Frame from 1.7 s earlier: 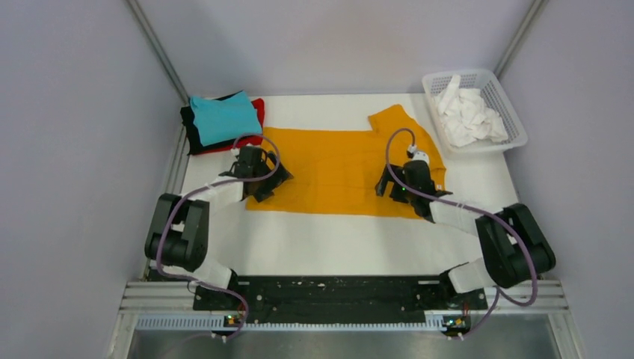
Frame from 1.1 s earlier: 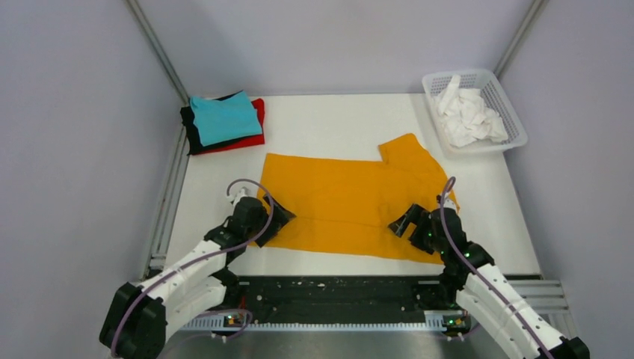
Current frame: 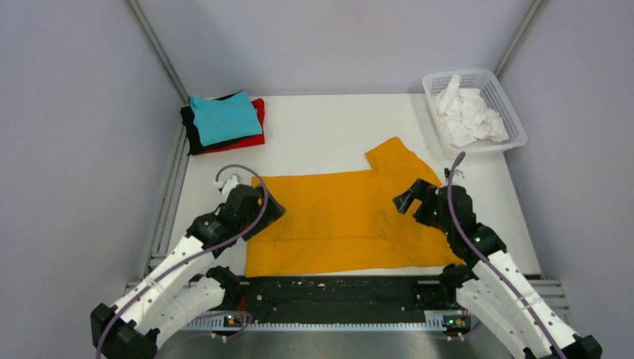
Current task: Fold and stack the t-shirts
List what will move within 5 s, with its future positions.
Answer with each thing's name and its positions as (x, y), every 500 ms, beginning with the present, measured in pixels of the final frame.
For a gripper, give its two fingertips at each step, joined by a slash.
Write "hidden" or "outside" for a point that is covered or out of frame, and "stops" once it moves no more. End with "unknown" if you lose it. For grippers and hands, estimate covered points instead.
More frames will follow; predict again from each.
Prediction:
robot's left gripper: (261, 226)/(283, 210) (231, 185)/(251, 167) (246, 179)/(264, 167) (262, 180)/(268, 177) (264, 180)/(264, 180) (261, 177)/(261, 177) (262, 177)/(262, 177) (260, 177)/(260, 177) (256, 164)/(256, 164) (260, 183)/(260, 183) (255, 204)/(255, 204)
robot's right gripper: (395, 199)/(419, 209) (385, 175)/(411, 183) (388, 174)/(414, 180) (390, 174)/(416, 180) (390, 175)/(417, 180) (375, 136)/(397, 140) (382, 139)/(393, 141) (393, 146)/(394, 146) (391, 132)/(392, 133) (396, 155)/(396, 155) (407, 184)/(408, 184)

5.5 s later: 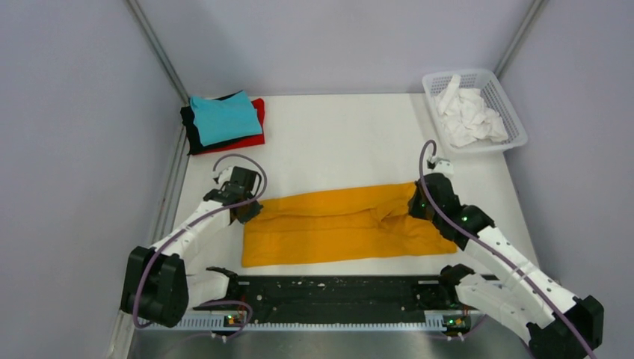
orange t-shirt: (349, 225) (349, 225) (347, 224) (338, 205) (350, 184) (354, 179) (356, 178) (356, 178) (356, 178) (356, 183) (359, 185)
robot's left gripper: (254, 213)/(254, 213) (239, 217)/(261, 201) (269, 218)/(293, 206) (290, 227)/(314, 217) (332, 224)/(354, 211) (329, 227)/(354, 219) (289, 231)/(316, 225) (297, 244)/(310, 243) (309, 241)/(309, 241) (309, 242)/(309, 242) (303, 258)/(303, 258)
robot's right gripper: (410, 203)/(411, 203) (404, 208)/(431, 217) (382, 218)/(407, 227) (361, 160)/(383, 168) (343, 123)/(363, 120) (352, 119)/(374, 116) (353, 157)/(379, 150) (342, 233)/(365, 221) (347, 266)/(365, 251) (360, 264)/(366, 259) (359, 273)/(359, 273)

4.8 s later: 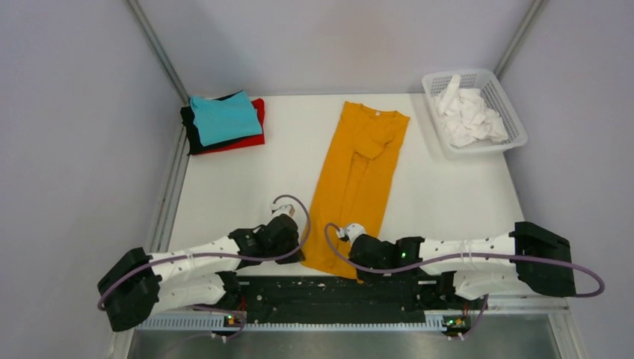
orange t-shirt: (358, 190) (361, 176) (361, 166) stops
robot's left gripper: (304, 257)/(304, 257) (315, 233)/(315, 233) (327, 184)/(327, 184) (330, 169)/(330, 169) (326, 166)/(332, 165) (296, 182)/(321, 177) (302, 201)/(319, 196) (316, 202)/(326, 199) (313, 208)/(322, 206) (322, 211)/(322, 211) (323, 211)/(323, 211)
robot's right gripper: (359, 275)/(359, 275) (362, 242)/(362, 242) (382, 202)/(383, 202) (385, 188)/(385, 188) (380, 176)/(394, 176) (377, 187)/(404, 187) (376, 210)/(400, 211) (379, 214)/(403, 216) (379, 217)/(403, 218) (378, 220)/(401, 221) (375, 225)/(393, 223)

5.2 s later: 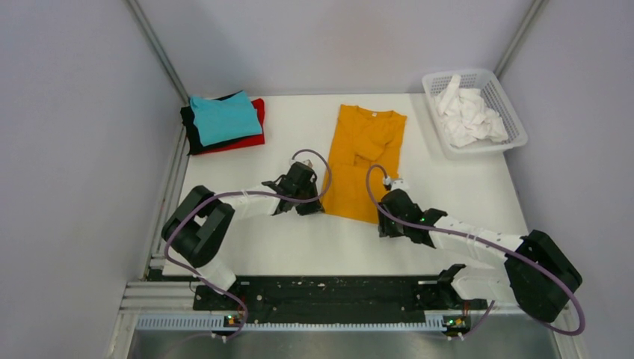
orange t-shirt: (365, 164) (358, 175) (350, 191) (348, 189) (350, 174) (351, 169) stops
robot's left gripper: (323, 211)/(323, 211) (318, 214)/(318, 214) (295, 251)/(295, 251) (304, 205)/(304, 205) (313, 148)/(313, 148) (326, 133)/(326, 133) (316, 129)/(335, 125) (308, 146)/(332, 142) (306, 157)/(330, 153) (317, 160)/(333, 158) (333, 161)/(333, 161)
robot's right gripper: (380, 228)/(392, 226) (380, 228)/(380, 228) (361, 271)/(361, 271) (369, 220)/(369, 220) (393, 178)/(394, 178) (396, 168)/(397, 168) (391, 152)/(406, 156) (346, 177)/(364, 175) (347, 195)/(364, 197) (357, 186)/(377, 186) (388, 185)/(413, 187)

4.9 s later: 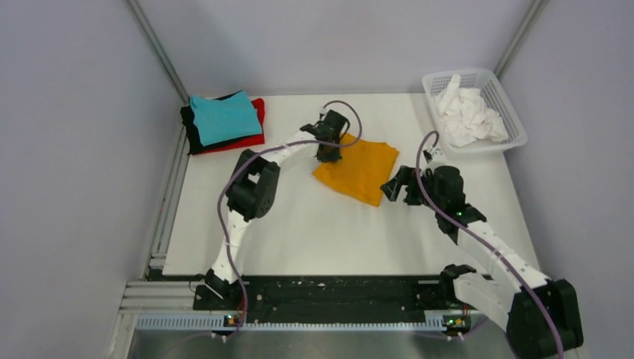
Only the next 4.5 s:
orange t-shirt: (358, 170) (339, 161) (291, 124) (255, 103) (245, 93) (231, 90) (225, 110) (222, 116) stops
robot's left gripper: (333, 162)/(333, 162) (310, 149)/(310, 149) (270, 111)/(270, 111) (242, 89)/(242, 89) (236, 78)/(236, 78) (216, 76)/(216, 76) (180, 111)/(201, 104) (195, 125)/(218, 114) (239, 126)/(262, 115) (258, 190)/(282, 186)
robot's right gripper: (382, 186)/(405, 188) (396, 183)/(422, 187) (402, 183)/(428, 188) (403, 185)/(429, 191) (405, 184)/(433, 191) (408, 185)/(436, 192) (409, 186)/(436, 193) (409, 188)/(437, 195) (417, 186)/(445, 195) (418, 194)/(444, 202)

